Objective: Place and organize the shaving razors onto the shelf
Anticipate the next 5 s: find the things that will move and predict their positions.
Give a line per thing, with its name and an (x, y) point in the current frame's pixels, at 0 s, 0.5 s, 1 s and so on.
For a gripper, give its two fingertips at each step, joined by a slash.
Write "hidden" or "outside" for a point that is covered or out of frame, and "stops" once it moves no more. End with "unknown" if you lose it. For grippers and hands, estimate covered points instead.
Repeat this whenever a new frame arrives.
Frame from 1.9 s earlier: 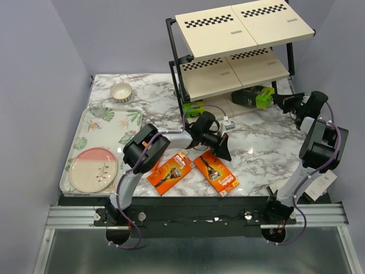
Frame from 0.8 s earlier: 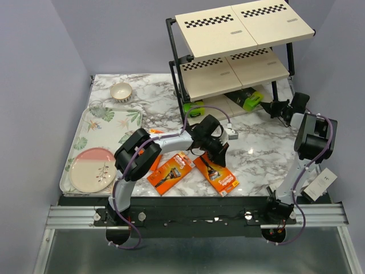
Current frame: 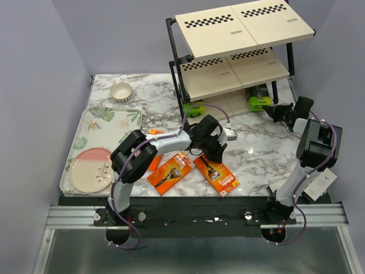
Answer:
robot's left gripper: (221, 163)/(221, 163) (220, 162)/(220, 162) (211, 153)/(211, 153) (188, 137)/(188, 137) (182, 107)/(182, 107) (184, 101)/(184, 101) (170, 87)/(170, 87) (163, 117)/(169, 116) (185, 174)/(189, 175) (198, 172)/(201, 172) (199, 169)/(202, 169)
robot's right gripper: (263, 107)/(263, 107) (266, 100)/(266, 100) (267, 97)/(268, 103) (268, 95)/(273, 107) (259, 111)/(267, 121) (261, 116)/(271, 126) (261, 117)/(272, 126) (242, 135)/(252, 140) (228, 173)/(238, 178) (235, 181)/(243, 185) (228, 180)/(229, 181)

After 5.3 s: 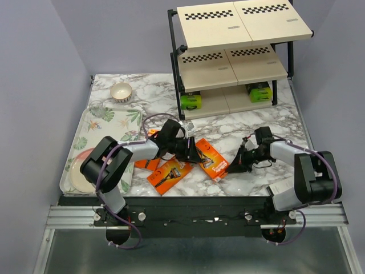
orange razor pack: (210, 160) (211, 140) (211, 138) (206, 126) (202, 111) (202, 92) (199, 82) (194, 77) (193, 76) (192, 75) (192, 72)
robot's left gripper: (196, 161)/(202, 161) (202, 153)/(211, 146) (207, 149)/(212, 143) (206, 141)/(208, 139) (199, 121)/(200, 120) (196, 99)/(197, 98) (195, 96)/(197, 94) (192, 98)/(195, 94) (183, 95)/(189, 89) (167, 100)/(172, 95) (166, 104)/(171, 100)
robot's right gripper: (226, 170)/(226, 170) (224, 150)/(224, 150) (223, 150)/(223, 150) (222, 142)/(225, 146) (223, 126)/(226, 129) (223, 125)/(224, 125) (208, 111)/(209, 111) (205, 96)/(206, 96) (204, 91)/(205, 92) (197, 91)/(198, 92) (194, 86)/(195, 87)

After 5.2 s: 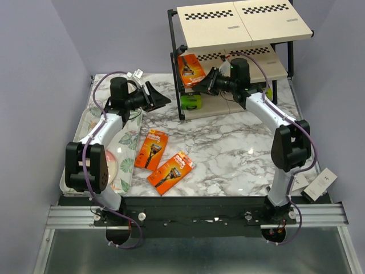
orange razor pack: (171, 173) (171, 173) (171, 173) (171, 173) (171, 173) (171, 173) (171, 173) (171, 173) (171, 173) (171, 173) (186, 162)
robot's left gripper: (165, 103)/(170, 100) (163, 71)/(163, 71) (174, 63)/(174, 63) (173, 66)/(173, 66) (149, 71)/(149, 71) (151, 119)/(157, 117) (153, 154)/(163, 149) (144, 148)/(153, 141) (144, 148)/(152, 140) (155, 143)/(163, 136) (168, 143)/(177, 137)
robot's right gripper: (192, 88)/(193, 89) (196, 93)/(198, 94) (200, 98)/(201, 99) (201, 97)/(202, 98) (196, 87)/(198, 88) (206, 121)/(213, 123) (196, 156)/(203, 157) (189, 156)/(193, 157) (188, 159)/(189, 159) (186, 157)/(186, 157) (205, 149)/(205, 149)

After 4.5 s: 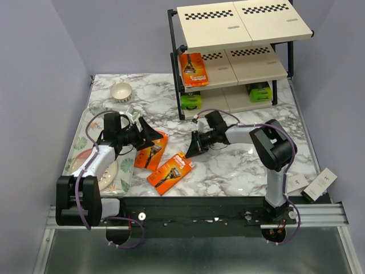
orange razor pack: (171, 173) (186, 162) (209, 157) (216, 150) (217, 151) (213, 149) (207, 144) (212, 145) (213, 143) (214, 135) (226, 91)
robot's left gripper: (155, 143)/(163, 136) (168, 143)/(177, 137) (195, 154)/(203, 145) (205, 159)/(215, 150) (199, 161)/(209, 151) (204, 151)/(208, 147) (195, 142)/(197, 139) (201, 139)/(201, 136) (202, 137)/(203, 135) (194, 136)/(197, 129) (170, 140)/(175, 134)
robot's right gripper: (186, 157)/(186, 157) (205, 148)/(205, 148) (232, 158)/(232, 158) (237, 154)/(237, 154) (239, 153)/(239, 153) (236, 159)/(236, 159) (227, 152)/(231, 159) (224, 147)/(226, 153) (220, 152)/(221, 154) (221, 145)/(222, 146) (234, 101)/(234, 102)

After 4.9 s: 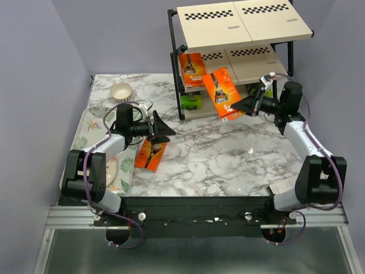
orange razor pack: (224, 94) (238, 68) (237, 67) (239, 70) (239, 71) (236, 70) (233, 67) (234, 65) stops
robot's left gripper: (170, 139)/(175, 132) (169, 143)/(175, 136) (169, 142)/(175, 136) (169, 141)/(175, 135) (168, 140)/(175, 134) (168, 141)/(175, 135) (166, 144)/(174, 138) (166, 143)/(174, 137) (163, 143)/(172, 139) (146, 142)/(160, 141) (142, 143)/(158, 142)
robot's right gripper: (232, 106)/(232, 108) (242, 76)/(243, 78) (242, 69)/(246, 76) (246, 71)/(253, 79) (251, 83)/(257, 89) (250, 86)/(250, 86) (249, 82)/(249, 82) (249, 81)/(249, 81) (243, 77)/(245, 81) (240, 96)/(247, 106) (227, 131)/(236, 138)

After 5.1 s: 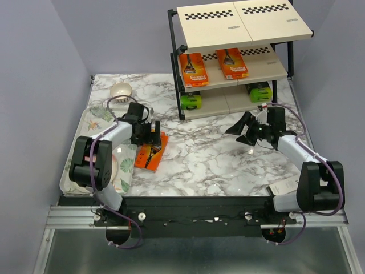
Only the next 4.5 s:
orange razor pack: (152, 150) (169, 163) (169, 165) (169, 166) (171, 161) (184, 145) (195, 136) (195, 140) (194, 137) (194, 140)
robot's left gripper: (145, 144)/(161, 144) (178, 153)/(190, 160) (170, 135)/(185, 143) (153, 158)/(164, 156) (160, 165)/(169, 160) (168, 147)/(178, 140) (183, 147)/(193, 139) (186, 148)/(194, 138) (186, 141)/(189, 137) (179, 152)/(186, 141)
robot's right gripper: (227, 131)/(236, 139) (226, 136)/(234, 143) (200, 156)/(207, 158) (186, 165)/(191, 167) (186, 164)/(186, 164) (208, 152)/(208, 152) (210, 145)/(210, 145) (207, 148)/(207, 148) (204, 144)/(209, 152) (209, 147)/(214, 154)

